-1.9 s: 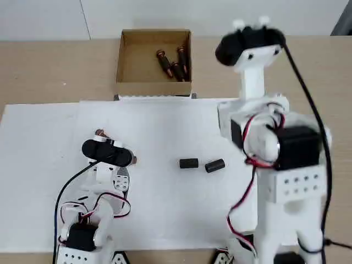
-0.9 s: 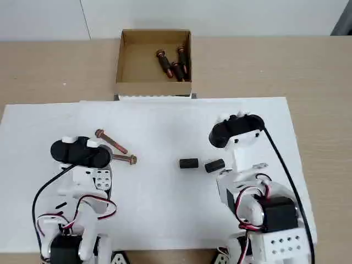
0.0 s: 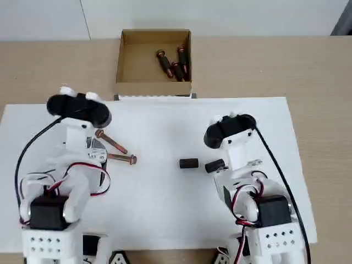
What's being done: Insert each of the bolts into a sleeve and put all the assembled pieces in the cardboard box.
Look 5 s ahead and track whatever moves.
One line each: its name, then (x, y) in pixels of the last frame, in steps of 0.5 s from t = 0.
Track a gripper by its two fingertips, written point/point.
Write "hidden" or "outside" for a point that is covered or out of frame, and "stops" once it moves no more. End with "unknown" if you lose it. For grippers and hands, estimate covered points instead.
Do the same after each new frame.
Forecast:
left gripper: (87, 138)/(95, 138) (86, 143)/(94, 143) (85, 148)/(94, 148) (84, 152)/(94, 152) (84, 153)/(94, 153) (84, 154)/(94, 153) (84, 154)/(94, 153) (84, 154)/(94, 153) (83, 155)/(93, 153) (85, 157)/(96, 155) (97, 144)/(105, 143)
right gripper: (221, 174)/(231, 169) (211, 167)/(220, 158) (200, 160)/(209, 148) (192, 156)/(199, 141) (190, 161)/(196, 148) (189, 167)/(192, 155) (196, 163)/(200, 153) (210, 153)/(216, 145) (231, 144)/(240, 138) (261, 153)/(272, 150) (264, 171)/(276, 170)

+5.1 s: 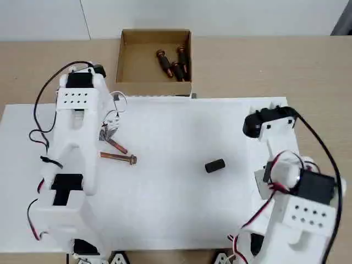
black sleeve: hidden hidden hidden hidden hidden (272, 167) (279, 162) (262, 159) (256, 151) (219, 150) (182, 155)
copper-coloured bolt: (111, 141) (111, 142) (112, 142) (111, 141) (108, 142) (113, 125) (141, 102) (140, 82) (124, 111) (119, 130) (124, 141)
copper-coloured bolt: (118, 158) (118, 158) (118, 158) (118, 157) (107, 175) (98, 182) hidden (98, 182) (98, 182) hidden hidden
white paper sheet: (164, 169) (164, 169) (164, 169) (163, 169) (161, 169) (157, 168) stops
left gripper: (100, 140)/(107, 140) (103, 142)/(115, 140) (101, 145)/(114, 143) (98, 144)/(112, 141) (101, 141)/(109, 140) (109, 122)/(116, 120) (137, 94)/(144, 94) (135, 76)/(146, 77) (118, 108)/(131, 110) (112, 127)/(126, 125) (113, 135)/(127, 130)
right gripper: (264, 175)/(276, 174) (264, 177)/(276, 175) (264, 177)/(276, 175) (264, 177)/(276, 175) (264, 177)/(276, 175) (267, 168)/(278, 168) (272, 162)/(285, 163) (253, 159)/(269, 160) (246, 149)/(263, 150) (210, 147)/(225, 145) (174, 155)/(188, 149)

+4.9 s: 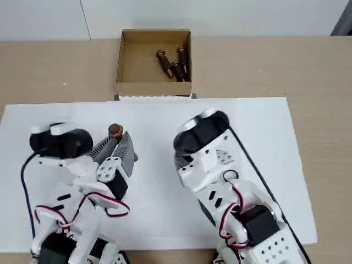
black sleeve: (186, 155) (164, 158) (159, 160) (158, 161) (159, 161) (160, 161) (160, 163) hidden hidden (195, 145) (208, 116)
copper-coloured bolt: (124, 142) (125, 139) (126, 136) (132, 140) (141, 148) (149, 157) (152, 164) (160, 165) (166, 161) (196, 143) hidden
left gripper: (113, 135)/(127, 131) (114, 134)/(127, 129) (115, 132)/(127, 126) (120, 136)/(133, 130) (129, 143)/(143, 138) (137, 151)/(151, 147) (139, 157)/(154, 155) (142, 153)/(159, 161) (131, 146)/(152, 154) (109, 139)/(114, 140) (109, 147)/(114, 147)
right gripper: (178, 153)/(192, 148) (157, 161)/(170, 152) (154, 165)/(165, 155) (153, 167)/(164, 156) (154, 167)/(165, 156) (155, 167)/(166, 156) (154, 169)/(165, 158) (155, 168)/(166, 157) (160, 164)/(172, 154) (187, 147)/(201, 141) (199, 116)/(214, 112)

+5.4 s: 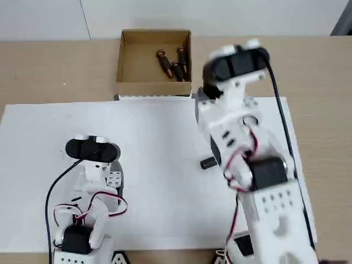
black sleeve: (212, 90) (189, 61) (172, 52) (162, 55) hidden hidden hidden hidden hidden hidden hidden
right gripper: (201, 89)/(218, 86) (183, 63)/(195, 58) (167, 56)/(178, 49) (158, 59)/(168, 50) (153, 62)/(165, 50) (158, 67)/(171, 54) (168, 73)/(182, 62) (179, 79)/(193, 69) (202, 106)/(217, 99) (220, 141)/(235, 140) (219, 152)/(233, 159)

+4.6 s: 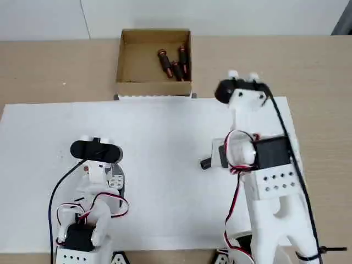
left gripper: (113, 156)/(118, 157) (113, 156)/(118, 157) (113, 156)/(118, 157) (113, 156)/(118, 157) (113, 156)/(118, 157) (113, 156)/(118, 157) (113, 156)/(118, 157) (113, 156)/(118, 157) (111, 155)/(116, 156) (106, 153)/(113, 154) (103, 153)/(111, 155)
right gripper: (221, 148)/(237, 150) (218, 153)/(232, 161) (211, 153)/(224, 162) (206, 154)/(218, 165) (205, 155)/(215, 167) (208, 157)/(217, 168) (208, 157)/(216, 168) (209, 152)/(216, 162) (213, 147)/(221, 156) (218, 150)/(226, 158) (222, 150)/(231, 158)

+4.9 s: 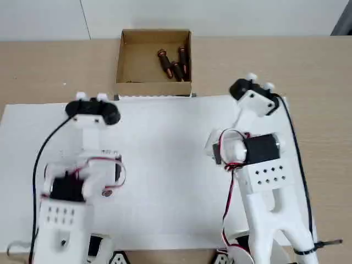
left gripper: (103, 151)/(111, 152) (103, 160)/(111, 163) (96, 169)/(96, 180) (94, 171)/(94, 184) (92, 173)/(91, 187) (90, 175)/(89, 191) (93, 176)/(91, 193) (96, 178)/(94, 194) (98, 181)/(97, 194) (98, 183)/(96, 195) (99, 182)/(97, 193)
right gripper: (220, 150)/(228, 157) (232, 153)/(240, 162) stops

